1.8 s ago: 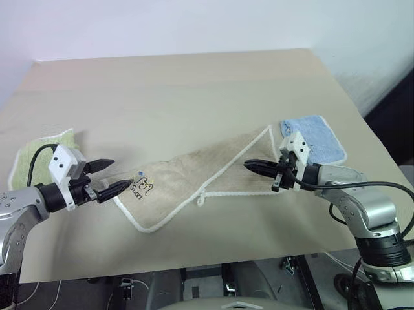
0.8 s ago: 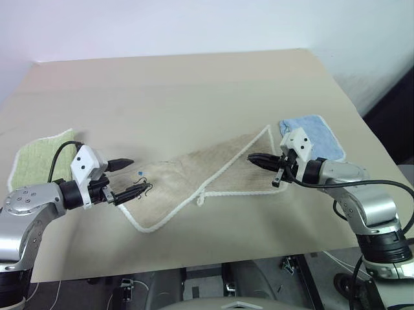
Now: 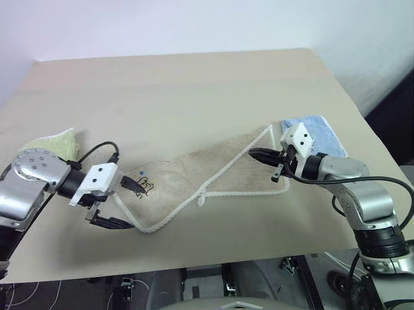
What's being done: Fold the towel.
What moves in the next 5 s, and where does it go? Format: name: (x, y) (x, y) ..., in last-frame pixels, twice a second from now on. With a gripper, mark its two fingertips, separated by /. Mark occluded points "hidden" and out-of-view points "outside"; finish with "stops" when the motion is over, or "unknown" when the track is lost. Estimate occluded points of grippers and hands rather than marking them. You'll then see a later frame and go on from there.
beige towel with white trim: (197, 176) (197, 176) (198, 175) (202, 172) (206, 170) (204, 170) (202, 169) (200, 170) (199, 170) (191, 161) (189, 159)
left gripper: (146, 192)/(135, 227) (154, 207)/(145, 230) (157, 214)/(151, 225) (146, 202)/(145, 206) (133, 190)/(133, 195) (131, 192)/(131, 197) (130, 194)/(130, 199) (125, 197)/(125, 202) (122, 200)/(122, 205) (125, 135)/(126, 138) (115, 142)/(116, 145)
right gripper: (249, 150)/(248, 153) (248, 154)/(247, 157) (247, 154)/(247, 157) (253, 139)/(252, 148) (261, 122)/(259, 139) (262, 119)/(262, 139) (263, 117)/(265, 139) (254, 112)/(258, 134) (248, 123)/(250, 127) (263, 106)/(265, 109) (263, 133)/(265, 137)

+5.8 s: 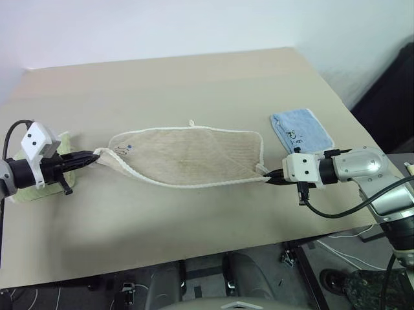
beige towel with white trim: (186, 156) (181, 144) (186, 141) (184, 141) (183, 141) (185, 140) (185, 140) (186, 140) (193, 141) stops
left gripper: (98, 153)/(100, 156) (93, 131)/(97, 134) (108, 128)/(114, 133) (96, 117)/(116, 132) (96, 100)/(119, 116) (131, 100)/(150, 119) (141, 105)/(159, 124) (144, 107)/(162, 126) (148, 110)/(166, 129) (151, 112)/(168, 132) (152, 115)/(169, 134)
right gripper: (264, 176)/(265, 181) (259, 130)/(259, 135) (265, 124)/(264, 132) (270, 119)/(264, 144) (275, 132)/(264, 152) (247, 152)/(252, 159) (247, 140)/(257, 155) (254, 145)/(258, 152) (249, 137)/(252, 142) (240, 131)/(240, 136) (218, 131)/(211, 139)

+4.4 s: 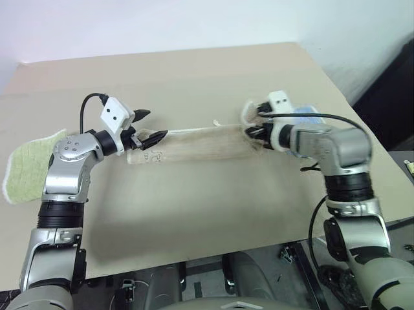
beige towel with white trim: (199, 141) (195, 141) (195, 141) (194, 140) (194, 140) (194, 140) (195, 140) (195, 140) (199, 139) (200, 136) (200, 126)
left gripper: (151, 112)/(168, 131) (152, 115)/(169, 134) (152, 116)/(169, 135) (152, 115)/(170, 134) (152, 118)/(170, 136) (147, 123)/(166, 136) (141, 138)/(158, 140) (140, 167)/(148, 152) (144, 161)/(153, 138) (151, 153)/(153, 145) (157, 117)/(157, 112)
right gripper: (246, 130)/(248, 134) (216, 136)/(211, 142) (226, 114)/(212, 128) (231, 122)/(224, 130) (211, 119)/(207, 124) (216, 128)/(212, 133) (223, 124)/(219, 130) (224, 126)/(221, 133) (222, 128)/(219, 135) (225, 130)/(222, 137) (235, 129)/(232, 135)

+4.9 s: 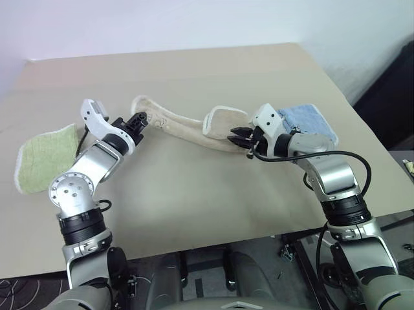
beige towel with white trim: (196, 126) (215, 126) (222, 131) (221, 131) (220, 131) (220, 131) (219, 131) (218, 131) (213, 131) (215, 128) (246, 116)
left gripper: (146, 119)/(144, 113) (204, 111)/(206, 108) (235, 136)/(243, 141) (214, 118)/(222, 122) (208, 116)/(211, 118) (210, 124)/(213, 126) (189, 120)/(192, 123) (168, 116)/(171, 118) (174, 120)/(177, 122) (175, 119)/(179, 122) (178, 120)/(181, 123)
right gripper: (230, 130)/(227, 138) (254, 121)/(250, 127) (265, 127)/(259, 132) (256, 118)/(253, 122) (242, 114)/(241, 117) (239, 123)/(237, 126) (237, 128)/(238, 131) (235, 130)/(239, 134) (221, 131)/(232, 136) (226, 127)/(231, 131) (257, 111)/(261, 117)

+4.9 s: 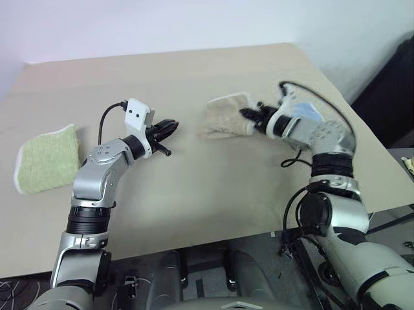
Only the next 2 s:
beige towel with white trim: (229, 117) (316, 113) (316, 118) (320, 119) (323, 118)
left gripper: (176, 120)/(179, 123) (185, 121)/(188, 124) (186, 125)/(190, 127) (186, 126)/(189, 129) (167, 135)/(170, 137)
right gripper: (239, 111)/(244, 116) (330, 113)/(332, 121) (321, 122)/(327, 133) (345, 121)/(349, 136) (288, 120)/(273, 134)

